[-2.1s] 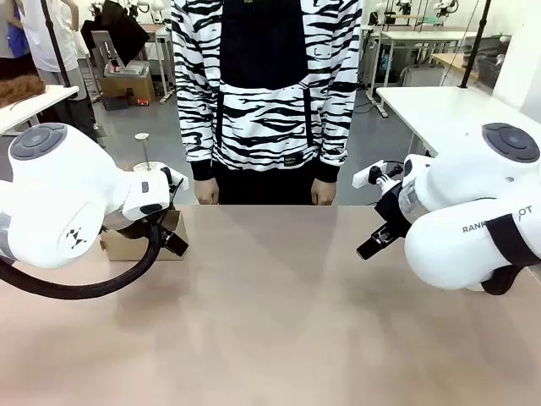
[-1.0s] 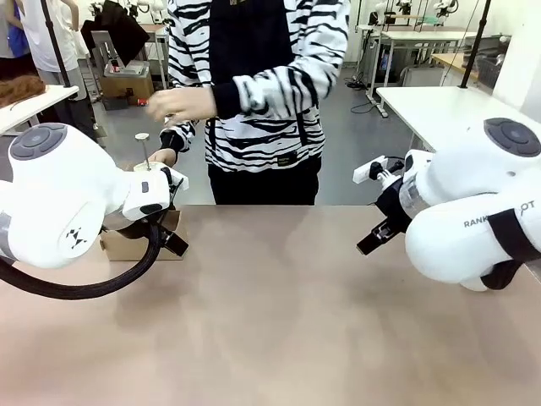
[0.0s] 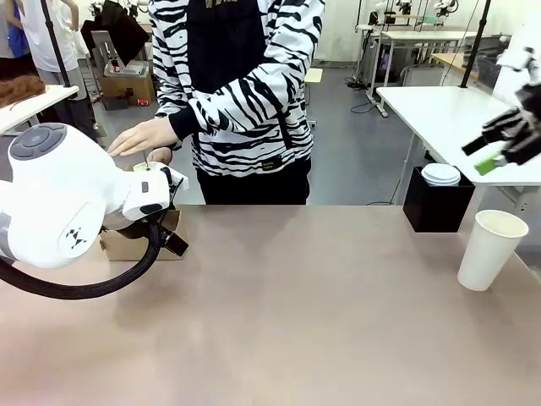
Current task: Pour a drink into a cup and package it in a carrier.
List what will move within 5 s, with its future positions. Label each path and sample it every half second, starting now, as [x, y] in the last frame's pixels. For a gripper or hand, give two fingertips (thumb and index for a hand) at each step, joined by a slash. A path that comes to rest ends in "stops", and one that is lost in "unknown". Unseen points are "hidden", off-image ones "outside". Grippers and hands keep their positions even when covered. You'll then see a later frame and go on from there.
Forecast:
glass French press: [156, 194] [156, 194] [156, 194] [156, 194] [156, 194] [156, 194] [156, 194] [172, 183] [196, 152] [210, 121] [204, 112]
hand on the left: [148, 160]/[151, 170] [148, 159]/[151, 170] [148, 160]/[151, 170] [149, 162]/[152, 172] [149, 162]/[152, 172] [149, 162]/[152, 172] [149, 162]/[152, 172] [162, 151]/[165, 162] [186, 120]/[186, 132] [199, 87]/[197, 100] [188, 77]/[187, 92]
hand on the right: [127, 152]/[108, 154] [129, 158]/[111, 158] [132, 162]/[114, 160] [137, 167]/[119, 163] [140, 169]/[124, 162] [142, 169]/[126, 162] [142, 169]/[127, 162] [157, 162]/[143, 158] [182, 127]/[169, 127] [202, 87]/[188, 85] [202, 74]/[186, 70]
robot's right gripper: [464, 154]/[474, 170] [470, 175]/[486, 191] [475, 171]/[491, 188] outside outside [532, 236]/outside [521, 234]/[531, 258] [508, 238]/[517, 261] [494, 240]/[504, 262] [478, 243]/[490, 265] [462, 244]/[475, 266]

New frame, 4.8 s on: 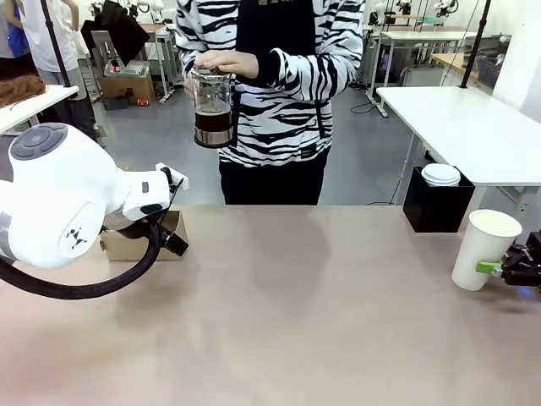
white paper cup: [484, 250] [482, 251] [484, 251] [442, 211] [377, 184] [336, 178] [330, 186] stops
glass French press: [212, 107] [192, 118] [186, 126] [202, 125] [226, 125] [241, 124] [252, 125] [271, 133] [288, 141] [298, 148] [299, 147]
hand on the left: [196, 74]/[194, 88] [175, 82]/[175, 98] [167, 87]/[167, 104] [184, 87]/[185, 103] [211, 86]/[210, 101] [229, 87]/[226, 102] [239, 91]/[236, 105] [259, 103]/[257, 117] [283, 110]/[279, 126] [307, 110]/[299, 128] [313, 112]/[304, 127]
hand on the right: [211, 69]/[194, 65] [189, 80]/[172, 78] [183, 86]/[165, 84] [200, 86]/[182, 83] [227, 86]/[211, 81] [248, 86]/[232, 80] [260, 87]/[247, 82] [271, 90]/[276, 93] [285, 97]/[303, 106] [301, 106]/[326, 121] [305, 106]/[330, 123]
robot's right gripper: [466, 244]/[479, 266] [461, 245]/[473, 266] [462, 246]/[472, 264] [443, 206]/[447, 221] [358, 179]/[353, 188] [328, 175]/[318, 183] [324, 181]/[315, 191] stops

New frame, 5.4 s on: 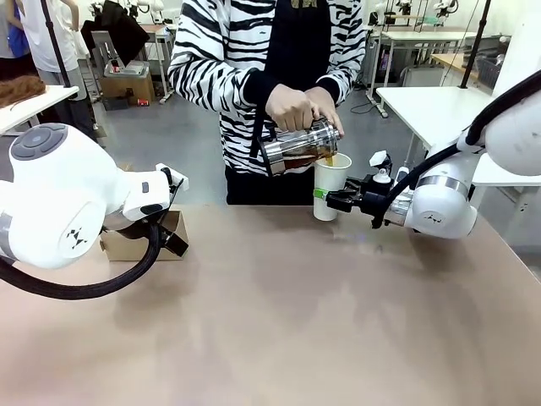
glass French press: [299, 146] [299, 149] [298, 152] [286, 157] [228, 171] [170, 186] [150, 195] stops
white plastic lid: hidden hidden hidden hidden hidden hidden hidden hidden hidden [383, 107] [340, 148]
hand on the left: [318, 113]/[308, 126] [312, 115]/[303, 129] [306, 116]/[298, 131] [289, 120]/[283, 136] [232, 136]/[229, 150] [175, 152]/[176, 163] [149, 162]/[155, 171] [209, 198]/[204, 204] [260, 182]/[266, 190] [297, 199]/[303, 213] [311, 205]/[317, 222]
hand on the right: [308, 106]/[333, 125] [304, 105]/[329, 124] [300, 105]/[325, 122] [292, 108]/[315, 124] [270, 126]/[284, 140] [249, 144]/[253, 155] [327, 162]/[333, 172] [352, 172]/[359, 177] [409, 160]/[417, 170] [386, 105]/[397, 129] [332, 138]/[337, 159]

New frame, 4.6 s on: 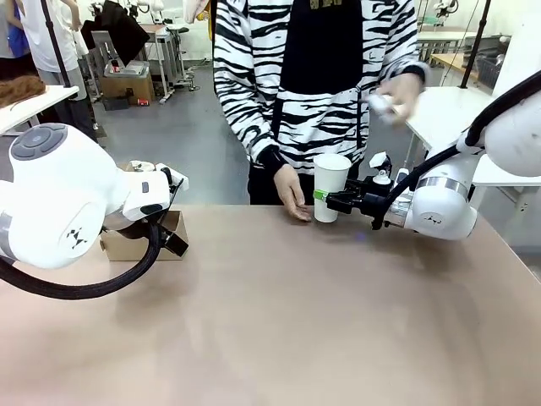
white plastic lid: [383, 107] [329, 158] [332, 161] [333, 162] [332, 163] [333, 163] [333, 163] [333, 163] stops
hand on the left: [303, 204]/[309, 219] [313, 206]/[320, 222] [313, 204]/[316, 221] [314, 205]/[316, 221] [313, 206]/[315, 221] [307, 204]/[310, 218] [301, 202]/[304, 216] [304, 203]/[306, 217] [296, 202]/[297, 216] [251, 192]/[254, 203] [202, 179]/[205, 188]
hand on the right: [377, 92]/[390, 119] [320, 149]/[324, 168] [315, 156]/[323, 173] [311, 160]/[322, 176] [310, 159]/[326, 175] [314, 152]/[341, 167] [318, 145]/[356, 159] [317, 149]/[352, 164] [314, 161]/[335, 178] [323, 163]/[336, 175] [329, 165]/[336, 173]

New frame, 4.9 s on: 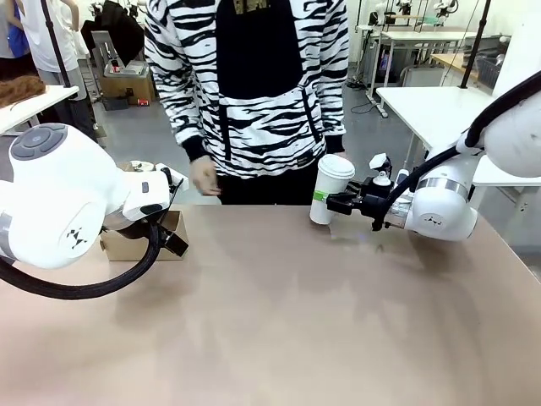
white paper cup: [330, 190] [330, 190] [331, 183] [349, 118] [356, 113] [363, 107] stops
glass French press: [150, 195] [150, 195] [186, 183] [326, 140] hidden hidden hidden hidden hidden hidden hidden
white plastic lid: [336, 166] [336, 166] [338, 158] [354, 80] [360, 70] [366, 60] stops
hand on the left: [215, 184]/[220, 193] [150, 163]/[148, 170] [183, 147]/[188, 156] [320, 121]/[314, 133] outside outside outside outside outside outside [307, 124]/[303, 128]
hand on the right: [330, 165]/[336, 173] [328, 165]/[335, 173] [322, 156]/[327, 164] outside outside outside outside outside outside outside outside
robot's left gripper: [184, 253]/[155, 234] [184, 253]/[155, 234] [184, 253]/[155, 234] [184, 253]/[156, 234] [184, 253]/[156, 234] [184, 253]/[156, 234] [184, 253]/[156, 234] [180, 243]/[151, 225] [147, 187]/[110, 175] [137, 159]/[97, 155] [150, 170]/[112, 168]
robot's right gripper: [325, 185]/[315, 194] [325, 185]/[315, 194] [326, 175]/[316, 184] [340, 117]/[329, 127] [349, 102]/[339, 113] [351, 105]/[343, 117] stops

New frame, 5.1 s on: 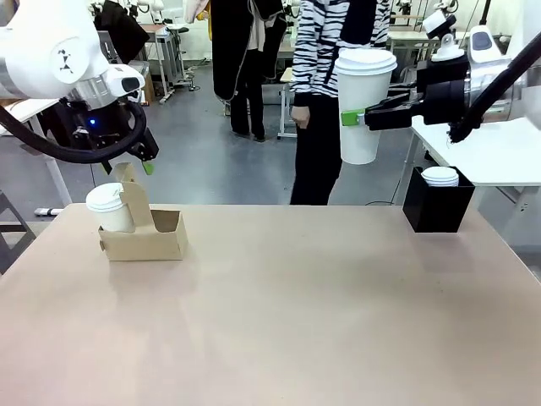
brown cardboard cup carrier: [142, 227] [142, 227] [142, 227] [143, 226] [147, 219] [162, 218] [192, 226] [223, 239] [253, 269] [278, 294] [278, 295]
white lidded paper cup: [115, 217] [115, 217] [115, 217] [116, 216] [118, 211] [131, 210] [159, 215] [188, 225] [222, 257] [249, 282] [250, 283]
hand on the left: [307, 124]/[303, 128] [284, 125]/[280, 130] [232, 132]/[227, 136] [246, 143]/[243, 148] [239, 163]/[235, 168] [230, 174]/[226, 179] [218, 172]/[213, 177] [211, 172]/[206, 178] [226, 184]/[221, 191] [241, 192]/[236, 199] [247, 187]/[242, 193]
hand on the right: outside outside [323, 131]/[325, 137] [326, 150]/[329, 155] [327, 161]/[327, 166] [329, 170]/[327, 176] [331, 175]/[329, 181] [333, 180]/[332, 186] [340, 184]/[337, 190] [345, 188]/[342, 194] [346, 189]/[343, 195]
robot's left gripper: [150, 172]/[112, 170] [144, 176]/[122, 176] [136, 182]/[131, 183] [135, 182]/[134, 182] [134, 182]/[133, 182] [128, 158]/[128, 158] [147, 136]/[146, 137] [221, 175]/[220, 175] [277, 224]/[276, 224] [282, 247]/[281, 247] [285, 247]/[284, 247]

